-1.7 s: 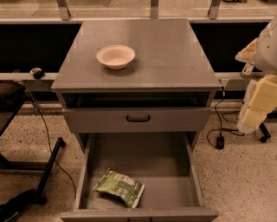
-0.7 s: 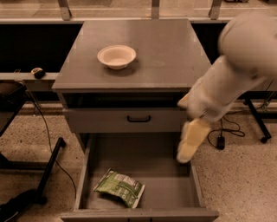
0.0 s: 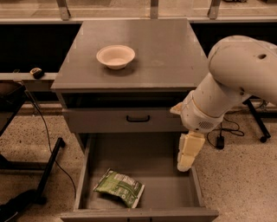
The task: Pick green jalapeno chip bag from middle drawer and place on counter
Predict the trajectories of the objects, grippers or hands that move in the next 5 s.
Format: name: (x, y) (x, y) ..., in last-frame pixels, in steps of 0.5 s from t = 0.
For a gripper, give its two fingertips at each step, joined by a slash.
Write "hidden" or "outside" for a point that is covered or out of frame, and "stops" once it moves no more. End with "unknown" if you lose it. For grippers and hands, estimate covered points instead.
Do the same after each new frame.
robot gripper: (171, 111)/(183, 169) (159, 118)/(161, 169) (153, 115)/(151, 165) (150, 113)/(148, 164) (144, 124)/(144, 170) (141, 131)/(144, 176) (138, 139)/(144, 183) (132, 145)/(135, 189) (123, 154)/(124, 198) (122, 162)/(117, 204) (122, 167)/(116, 207)

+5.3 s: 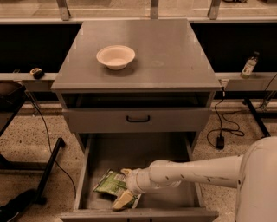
robot gripper: (122, 171)/(115, 208) (120, 175)/(114, 204) (118, 180)/(114, 199) (118, 179)/(113, 198) (122, 167)/(113, 205) (118, 176)/(114, 192) (117, 181)/(116, 186) (119, 174)/(115, 194) (126, 164)/(114, 203) stops

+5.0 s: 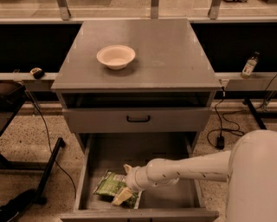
green jalapeno chip bag: (118, 189) (118, 187) (118, 184) (116, 181) (115, 163) (118, 143) (123, 127) (133, 121) (159, 101) (179, 85) (188, 76)
robot gripper: (125, 165)/(113, 204) (119, 174)/(113, 194) (116, 181)/(115, 185) (115, 175)/(114, 178) (115, 155)/(115, 158) (117, 134)/(118, 137) (122, 115)/(123, 119) (132, 108)/(132, 112) (158, 88)/(158, 92) (178, 71)/(178, 75) (187, 61)/(186, 66)

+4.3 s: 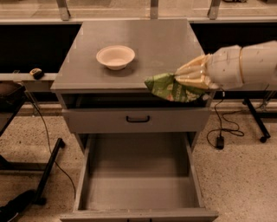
green jalapeno chip bag: (177, 88) (185, 79) (193, 70) (198, 63) (198, 62) (197, 61) (193, 60) (187, 58) (185, 58) stops
robot gripper: (176, 74)/(176, 78) (184, 64)/(184, 69) (192, 55)/(191, 59) (197, 49)/(196, 53) (195, 50)/(194, 54) (192, 51)/(192, 54) (187, 50)/(186, 53) (182, 47)/(181, 50) (181, 47)/(180, 50) (192, 31)/(179, 63) (210, 15)/(189, 69)

